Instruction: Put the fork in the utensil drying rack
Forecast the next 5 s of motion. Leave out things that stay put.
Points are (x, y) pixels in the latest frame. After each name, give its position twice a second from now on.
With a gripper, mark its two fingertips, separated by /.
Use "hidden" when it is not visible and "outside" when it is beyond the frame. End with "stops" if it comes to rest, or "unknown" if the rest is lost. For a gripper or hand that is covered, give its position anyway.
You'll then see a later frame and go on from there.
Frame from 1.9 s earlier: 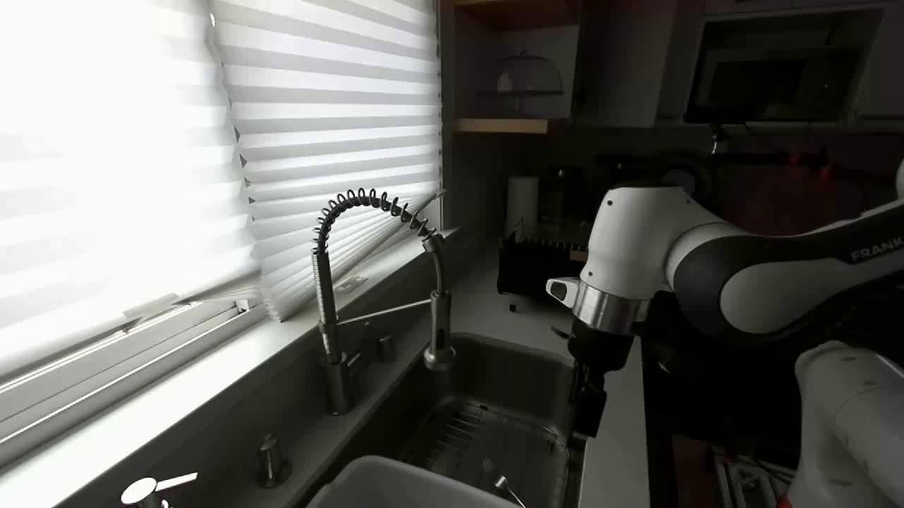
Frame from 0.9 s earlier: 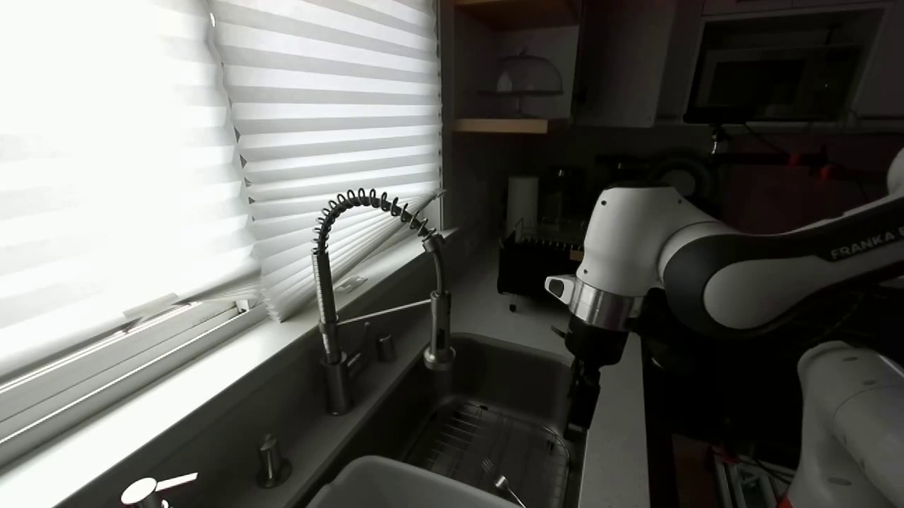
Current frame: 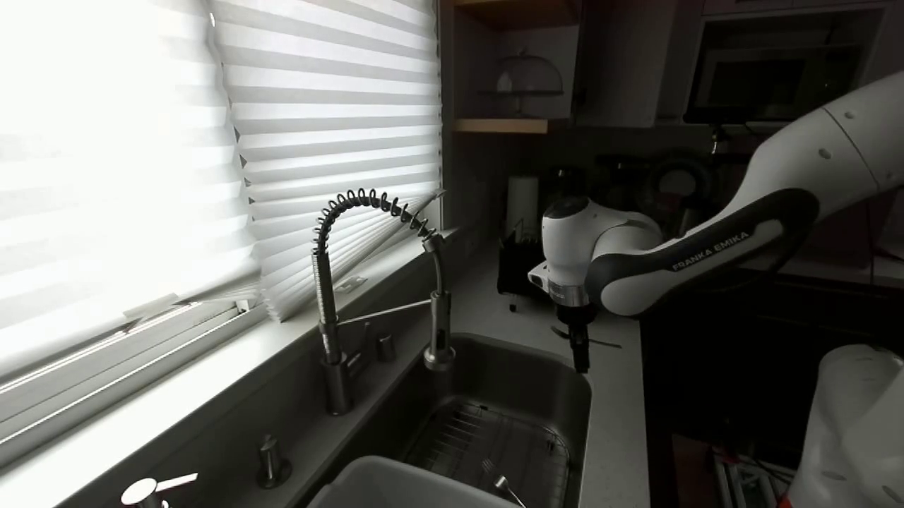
metal fork: (583, 339) (583, 339) (583, 339) (583, 339) (583, 339) (583, 339) (583, 339) (580, 340) (577, 335) (574, 317) (574, 285)
gripper: (576, 338)/(581, 371) (587, 327)/(590, 355) (591, 320)/(591, 343) (588, 315)/(585, 338) (590, 323)/(582, 343) (585, 330)/(576, 347) (577, 338)/(572, 349) (572, 340)/(571, 341) (567, 340)/(567, 341) (569, 320)/(569, 321) (570, 287)/(569, 288)

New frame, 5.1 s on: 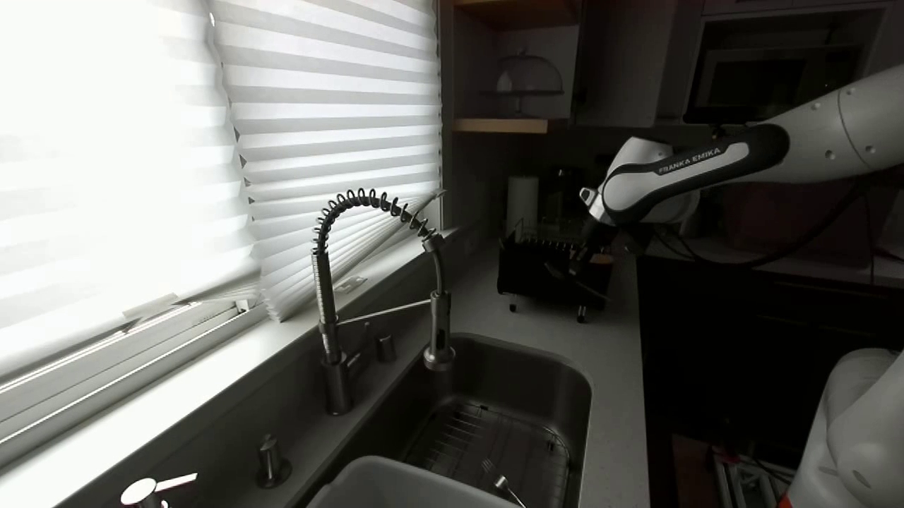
metal fork: (573, 281) (564, 257) (555, 232) (547, 213) (543, 212) (540, 217) (543, 233) (545, 249) (543, 252) stops
gripper: (570, 281)/(569, 282) (559, 237)/(557, 238) (555, 236)/(554, 237) (542, 207)/(540, 207) (537, 211)/(535, 212) (540, 207)/(538, 208) (544, 218)/(543, 218) (548, 225)/(546, 225) (548, 235)/(546, 235) (546, 240)/(544, 240) (553, 238)/(537, 240)

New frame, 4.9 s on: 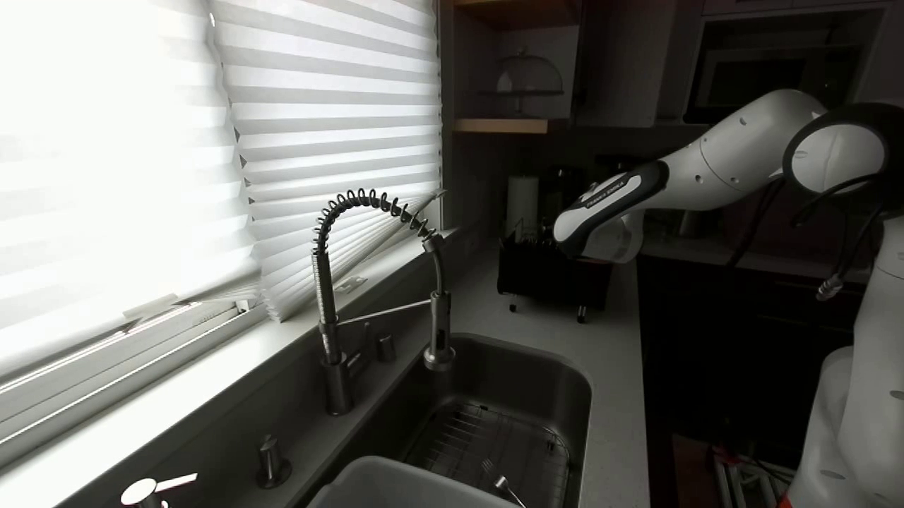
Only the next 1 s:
gripper: (552, 239)/(538, 240) (560, 229)/(534, 230) (562, 214)/(537, 214)

